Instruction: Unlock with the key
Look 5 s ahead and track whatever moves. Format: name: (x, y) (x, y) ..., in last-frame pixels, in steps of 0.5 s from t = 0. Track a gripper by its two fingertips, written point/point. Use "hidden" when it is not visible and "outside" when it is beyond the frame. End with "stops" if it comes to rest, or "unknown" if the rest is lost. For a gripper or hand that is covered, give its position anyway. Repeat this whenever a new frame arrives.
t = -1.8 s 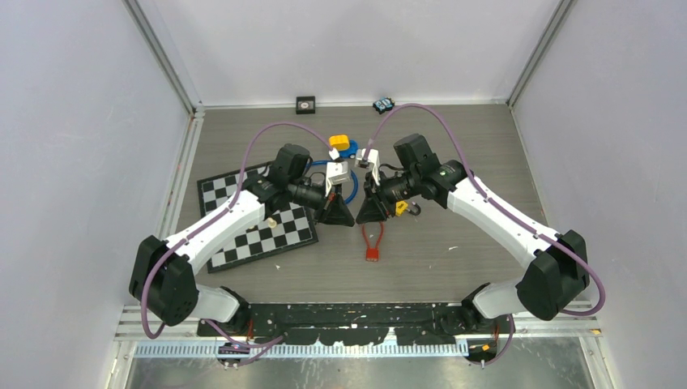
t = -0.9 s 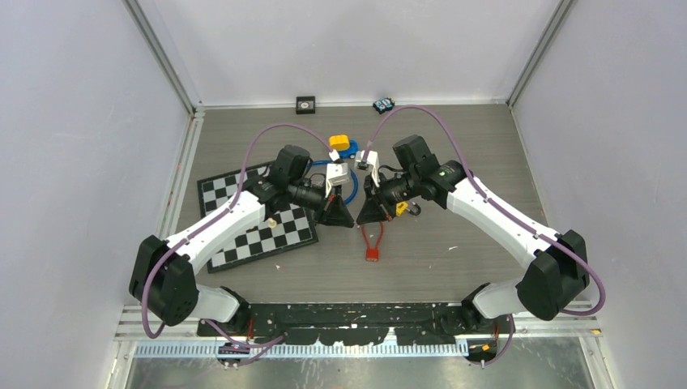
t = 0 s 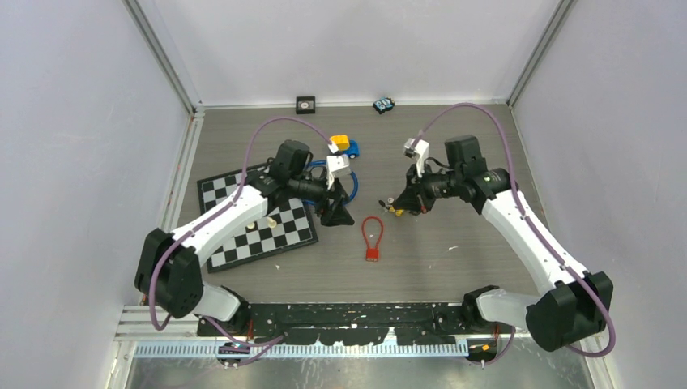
red cable padlock: (372, 239) (372, 239) (372, 239) (368, 241) (363, 244) (362, 246) (358, 246) (357, 247) (351, 255) (343, 247) (335, 247)
small silver key: (392, 210) (432, 199) (431, 201) (430, 203) (429, 205) (428, 206) (428, 207) (428, 207) (428, 207) (418, 214) (398, 225)
robot's left gripper: (350, 201)/(355, 222) (366, 222)/(365, 242) (368, 232)/(358, 247) (367, 238)/(358, 252) (362, 246)/(357, 256) (362, 241)/(357, 258) (378, 245)/(370, 263) (381, 247)/(375, 261) (374, 259)/(369, 268) (365, 244)/(359, 254) (357, 244)/(350, 253)
robot's right gripper: (395, 205)/(395, 205) (434, 193)/(434, 193) (433, 196)/(433, 196) (433, 196)/(433, 196) (433, 197)/(433, 197) (432, 199)/(432, 199) (431, 200)/(431, 200) (431, 200)/(431, 200) (432, 200)/(432, 200) (424, 207)/(424, 207) (397, 218)/(397, 218)

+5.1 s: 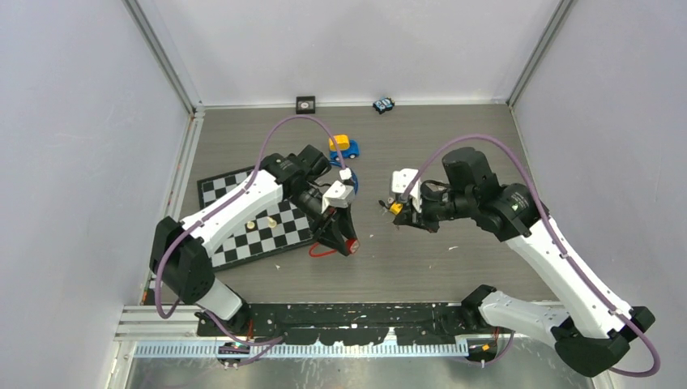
robot's right gripper: (395, 219)/(395, 219) (370, 234)/(370, 234) (359, 245)/(359, 245) (352, 240)/(352, 240) stops

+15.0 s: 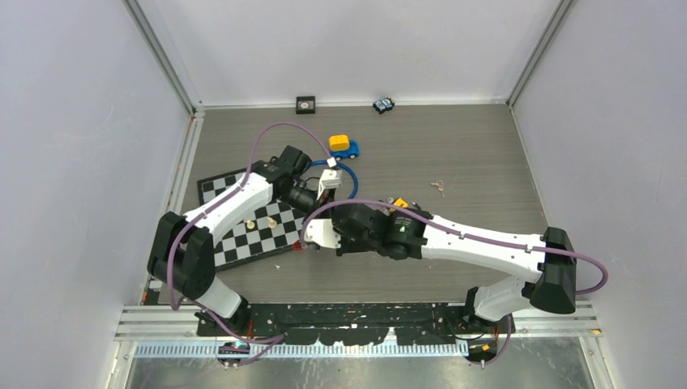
red cable padlock: (318, 239) (320, 236) (322, 236) (322, 236) (322, 236) (321, 234) (320, 231) (321, 227) (320, 221) (319, 216) (319, 214)
small silver key: hidden hidden (351, 231) (350, 231) (349, 232) (348, 229) (348, 226) (349, 222) (349, 217) (349, 212) (348, 209)
robot's left gripper: (343, 232)/(341, 239) (343, 228)/(342, 235) (343, 226)/(343, 234) (346, 228)/(344, 236) (346, 228)/(344, 236) (345, 227)/(343, 235) (341, 218)/(341, 226) (341, 215)/(342, 224) (339, 209)/(342, 218) (338, 202)/(341, 212) (336, 198)/(340, 207)
robot's right gripper: (348, 233)/(348, 233) (349, 231)/(349, 230) (353, 219)/(357, 207) (352, 228)/(357, 215) (349, 230)/(351, 222) (348, 227)/(348, 227) (345, 218)/(347, 217) (344, 203)/(353, 199) (339, 207)/(348, 207) (334, 207)/(340, 210) (332, 205)/(334, 207)

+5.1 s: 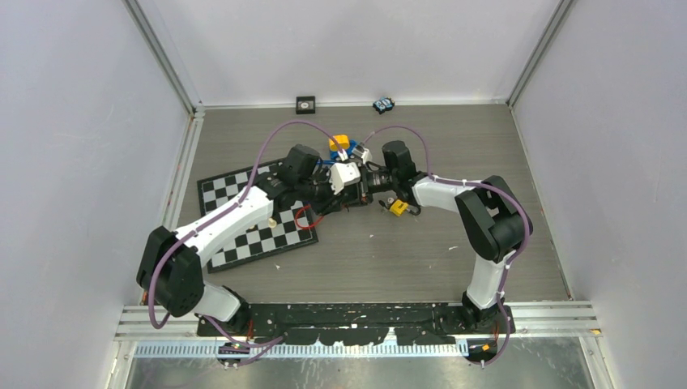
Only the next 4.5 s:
red cable padlock: (319, 214) (329, 217) (343, 221) (348, 219) (354, 219) (351, 215) (353, 216) (360, 209) (362, 202) (363, 201)
robot's left gripper: (337, 197)/(341, 207) (337, 191)/(345, 221) (349, 200)/(348, 218) (353, 212)/(353, 214) (357, 209)/(357, 212) (357, 210)/(357, 211) (359, 211)/(359, 212) (356, 196)/(359, 217) (360, 190)/(369, 218) (368, 191)/(376, 210)
robot's right gripper: (332, 204)/(335, 206) (350, 204)/(353, 204) (359, 215)/(361, 213) (362, 211)/(364, 210) (365, 204)/(366, 204) (364, 201)/(366, 200) (366, 200)/(368, 200) (373, 191)/(376, 191) (374, 188)/(377, 188) (375, 186)/(378, 186)

